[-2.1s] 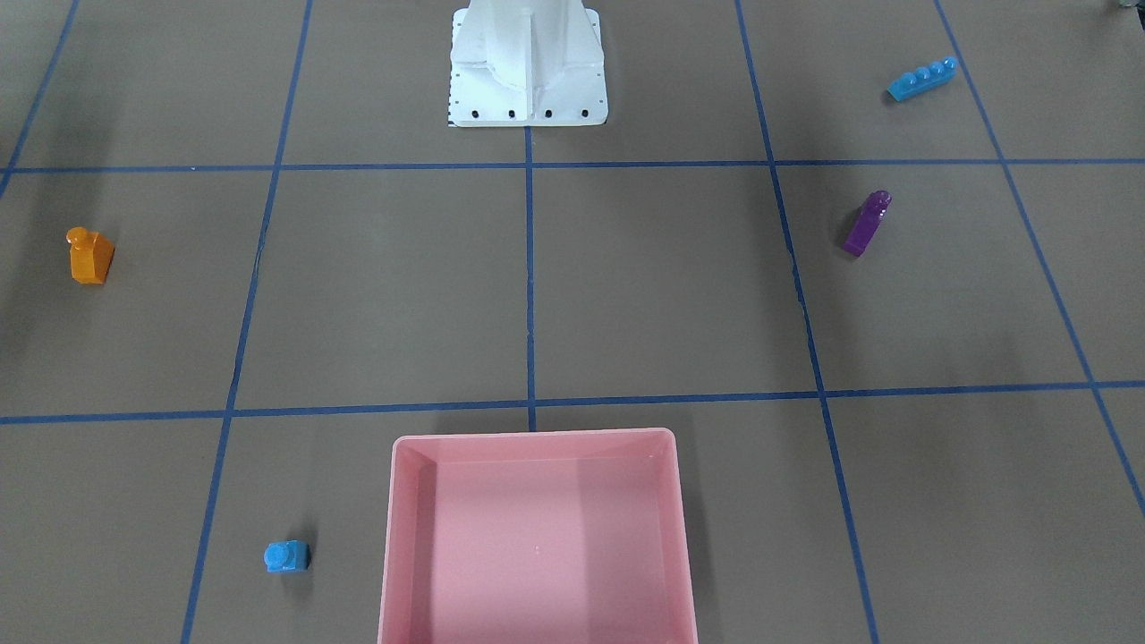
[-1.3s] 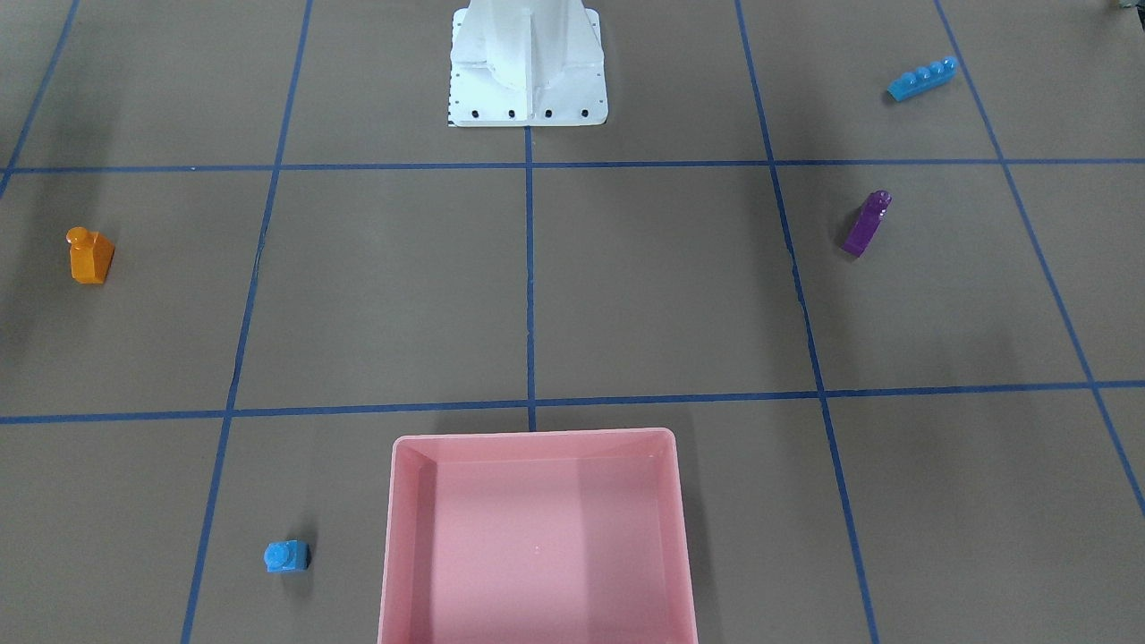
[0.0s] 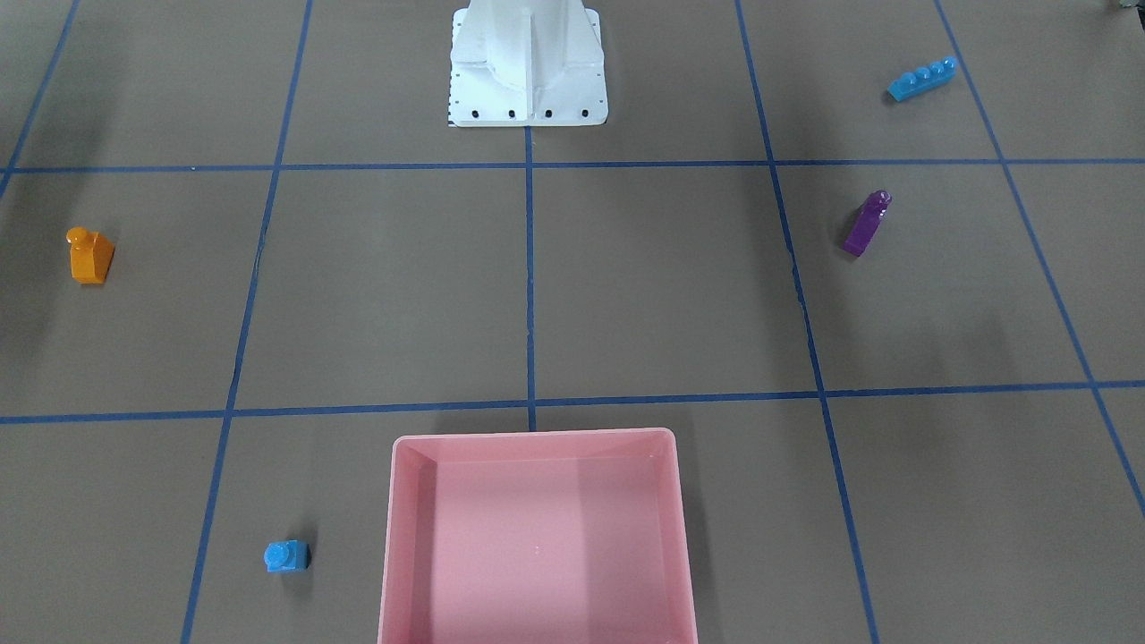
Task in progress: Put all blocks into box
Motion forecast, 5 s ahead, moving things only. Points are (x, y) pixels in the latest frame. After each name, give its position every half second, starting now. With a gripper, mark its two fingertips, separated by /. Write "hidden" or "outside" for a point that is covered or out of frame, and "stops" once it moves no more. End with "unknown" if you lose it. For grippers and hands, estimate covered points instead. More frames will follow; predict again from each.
orange block: (89, 256) (89, 256) (89, 256) (89, 256) (92, 257) (118, 264) (205, 329) (319, 418) (411, 486) (492, 541) (516, 531)
robot's left gripper: outside outside outside outside outside outside/(1120, 164) (1086, 191)/(1033, 169) (1004, 210)/(948, 187) (967, 206)/(912, 183) (951, 208)/(897, 185) (925, 215)/(870, 195)
robot's right gripper: outside (68, 249)/(7, 255) (110, 257)/(45, 263) (116, 254)/(52, 259) (114, 253)/(70, 256) (134, 251)/(111, 254) (218, 300)/(195, 300) (342, 397)/(315, 398) (450, 503)/(419, 501) (517, 524)/(487, 521) (545, 516)/(494, 512)

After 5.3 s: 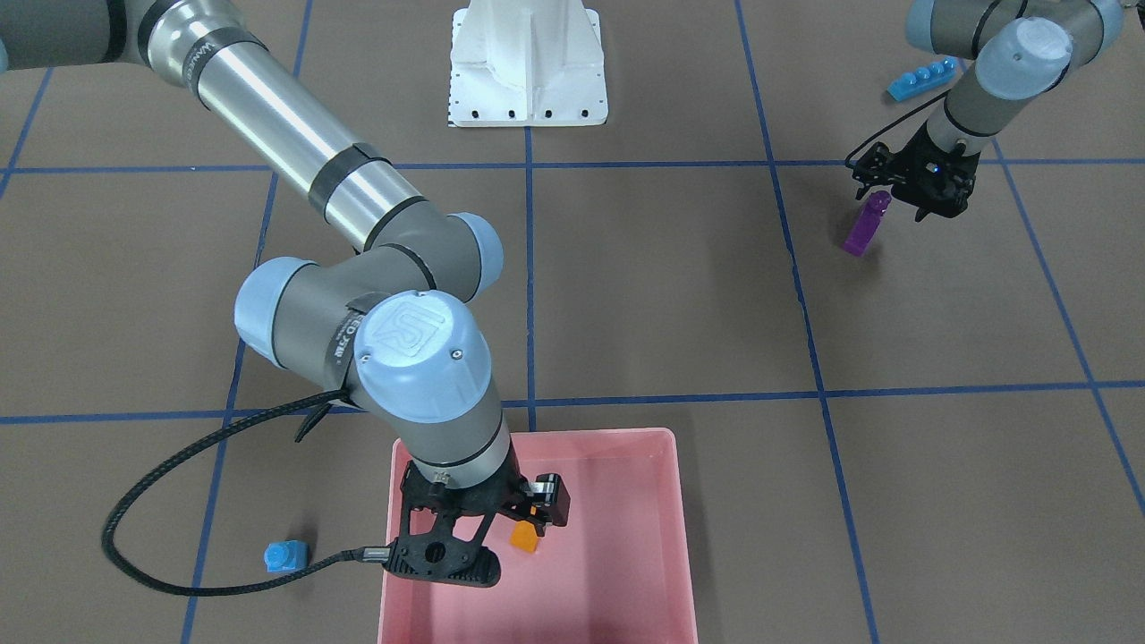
purple block: (868, 222) (859, 228) (850, 235) (807, 304) (754, 392) (710, 454) (673, 494) (637, 534) (617, 555) stops
small blue block: (286, 556) (286, 556) (286, 556) (286, 556) (286, 556) (314, 559) (364, 565) (415, 571) (455, 589) (474, 610) (474, 610)
robot's left gripper: (916, 220)/(861, 199) (896, 228)/(849, 209) (867, 231)/(847, 222) (838, 275)/(815, 267) (764, 362)/(736, 356) (715, 479)/(684, 476) (653, 530)/(621, 528) (676, 531)/(597, 522) (782, 443)/(705, 424) (930, 289)/(863, 264) (993, 195)/(933, 172)
robot's right gripper: (539, 529)/(459, 521) (415, 568)/(333, 558) (331, 572)/(252, 562) (319, 560)/(243, 551) (319, 556)/(252, 550) (312, 569)/(284, 567) (325, 607)/(295, 605) (399, 618)/(365, 614) (522, 556)/(473, 548) (561, 523)/(477, 512) (458, 450)/(371, 437)

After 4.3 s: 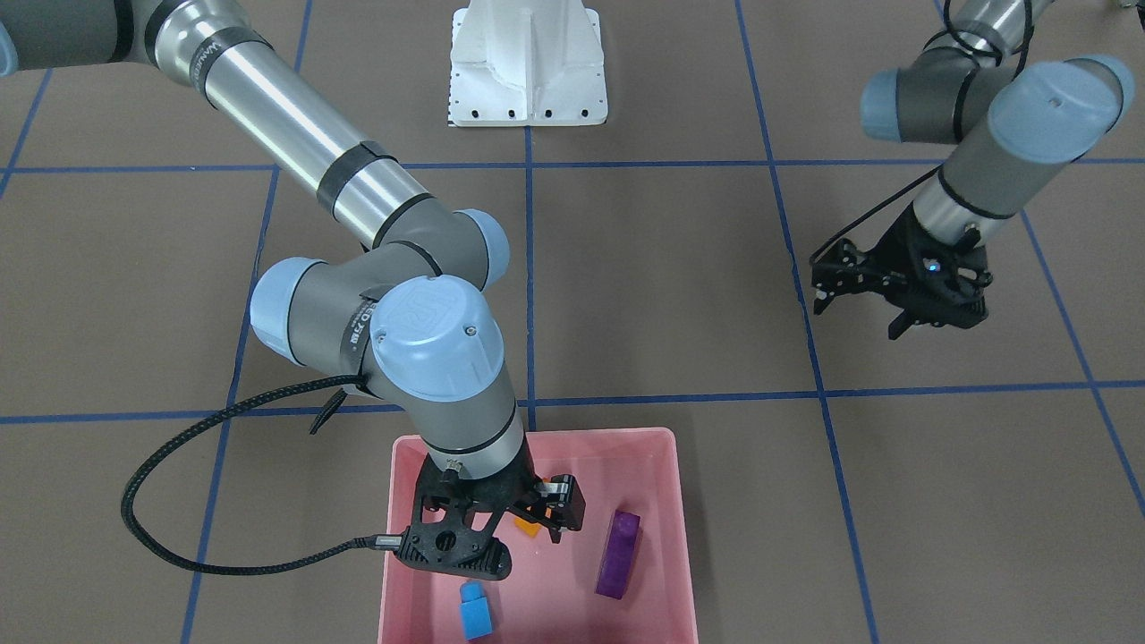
long blue block: hidden hidden (921, 79) (921, 79) (921, 79) (921, 79) (914, 78) (898, 77) (882, 75) (821, 141) (755, 214)
robot's left gripper: (886, 339)/(817, 316) (983, 220)/(920, 196) (987, 162)/(932, 137) (942, 122)/(897, 96) (947, 94)/(906, 65) (942, 91)/(906, 62) (939, 93)/(906, 67) (921, 87)/(907, 77) (891, 83)/(875, 73) (821, 133)/(803, 123) (758, 195)/(736, 187)
robot's right gripper: (557, 536)/(477, 525) (517, 476)/(428, 464) (317, 410)/(236, 401) (143, 336)/(64, 333) (110, 313)/(31, 312) (96, 309)/(16, 308) (49, 300)/outside outside outside outside outside

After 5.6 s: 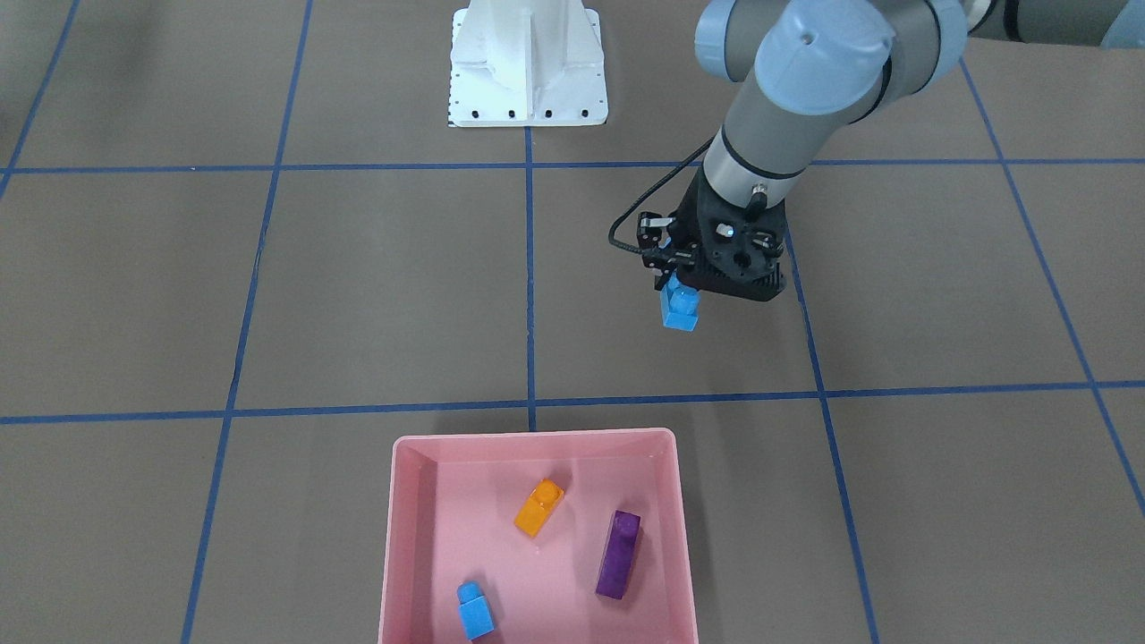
orange block: (538, 508) (538, 508) (538, 508) (538, 507) (533, 504) (531, 503) (531, 503) (536, 498) (545, 489) (553, 481) (553, 481)
long blue block: (680, 297) (657, 369) (634, 441) (609, 508) (577, 557) (562, 580) stops
green block: hidden hidden hidden hidden hidden hidden (16, 465) (124, 481) (309, 509) (479, 534) (476, 528)
robot's left gripper: (687, 295)/(660, 289) (643, 362)/(612, 359) (630, 427)/(597, 426) (625, 497)/(592, 498) (654, 543)/(601, 545) (692, 496)/(600, 497) (1009, 474)/(902, 456) outside outside outside outside
robot's right gripper: outside outside outside outside outside outside outside (232, 474)/(200, 472) (468, 515)/(438, 510) (525, 529)/(444, 513) (340, 552)/(257, 532)

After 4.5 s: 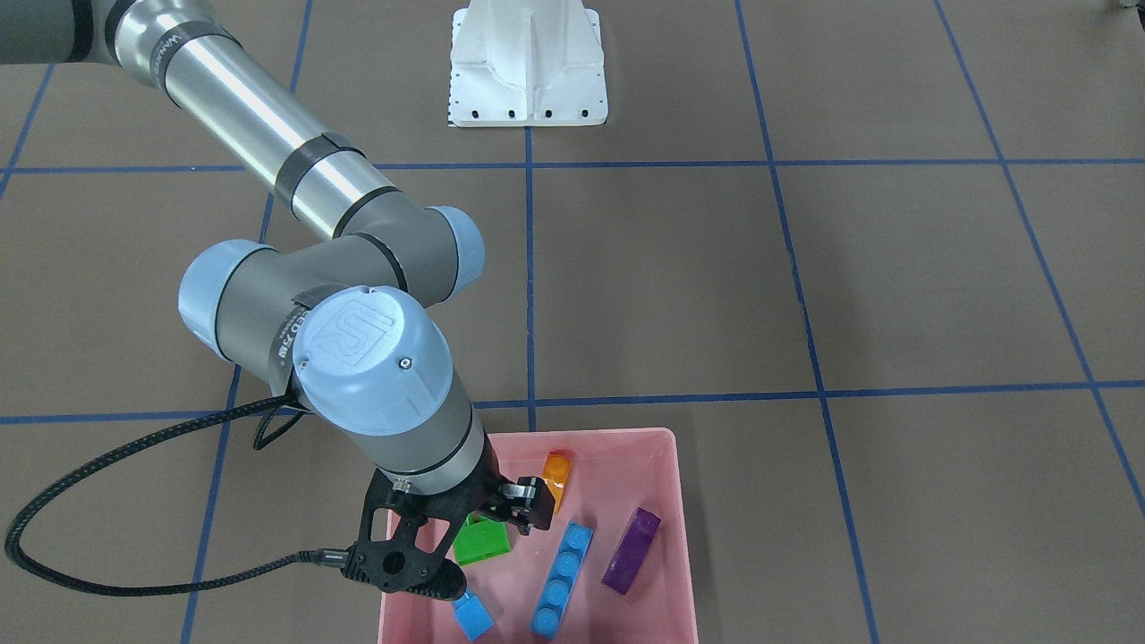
robot's right gripper: (525, 526)/(447, 512) (367, 556)/(284, 535) (65, 457)/outside outside outside outside outside outside outside outside outside

